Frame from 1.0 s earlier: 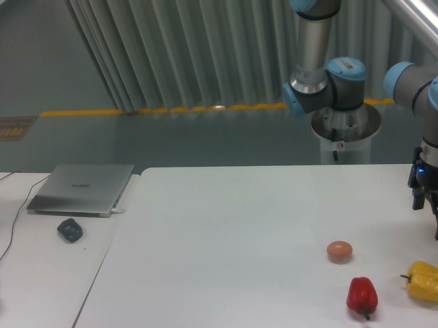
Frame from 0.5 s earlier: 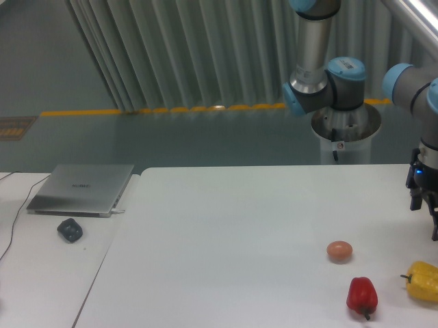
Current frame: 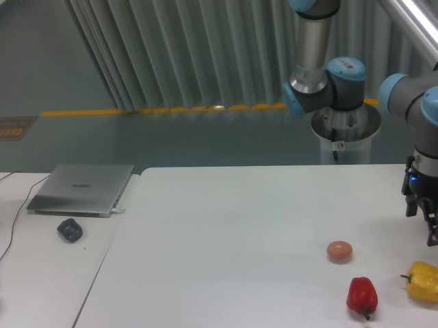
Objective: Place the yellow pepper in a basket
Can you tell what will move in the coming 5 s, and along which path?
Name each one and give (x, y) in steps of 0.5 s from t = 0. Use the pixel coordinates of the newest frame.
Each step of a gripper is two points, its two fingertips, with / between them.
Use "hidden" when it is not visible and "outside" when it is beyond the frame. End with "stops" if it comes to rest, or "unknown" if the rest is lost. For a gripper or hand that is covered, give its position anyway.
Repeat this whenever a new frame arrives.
yellow bell pepper: (424, 282) (424, 282) (424, 282) (424, 282) (424, 282) (425, 280) (426, 271) (432, 244) hidden hidden hidden
gripper: (433, 243)/(411, 216) (431, 260)/(420, 231) (432, 275)/(430, 244) (423, 280)/(422, 249) (422, 286)/(420, 254) (421, 289)/(420, 257) (426, 282)/(425, 262) (431, 252)/(427, 235) outside outside outside

